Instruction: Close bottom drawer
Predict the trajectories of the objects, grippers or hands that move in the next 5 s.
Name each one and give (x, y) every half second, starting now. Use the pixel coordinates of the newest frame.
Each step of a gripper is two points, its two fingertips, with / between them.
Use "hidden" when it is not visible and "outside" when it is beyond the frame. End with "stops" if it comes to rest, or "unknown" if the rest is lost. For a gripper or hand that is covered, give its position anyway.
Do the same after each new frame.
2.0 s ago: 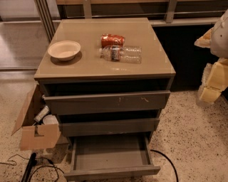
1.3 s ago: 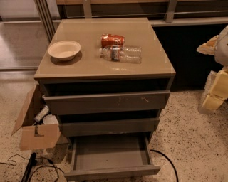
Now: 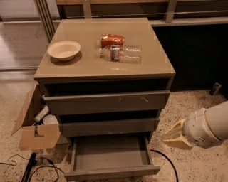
robot gripper with yellow fingers: (162, 137)/(164, 141) (162, 138)/(164, 142) (155, 149)/(156, 152) (148, 155)/(149, 158) (145, 161)/(146, 164) (144, 157)/(145, 160) (142, 154)/(143, 157) (142, 158)/(142, 161) (141, 162)/(142, 165) (141, 165)/(141, 168) (140, 166)/(140, 169)

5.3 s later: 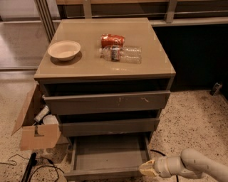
gray wooden drawer: (112, 156) (112, 156) (112, 156) (112, 156) (112, 156) (112, 156) (112, 156) (112, 154) (111, 146) (110, 138) (110, 135)
robot gripper with yellow fingers: (139, 167)/(140, 170) (140, 169)/(140, 172) (138, 171)/(139, 174) (136, 176)/(137, 179) (135, 178)/(136, 181) (135, 178)/(136, 181) (135, 179)/(136, 181) (135, 172)/(131, 181) (133, 164)/(127, 177) (130, 156)/(124, 168) (127, 150)/(126, 154)

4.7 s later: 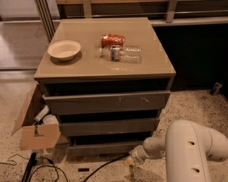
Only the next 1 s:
robot gripper with yellow fingers: (129, 153)/(124, 164) (128, 149)/(125, 155) (129, 146)/(123, 158)

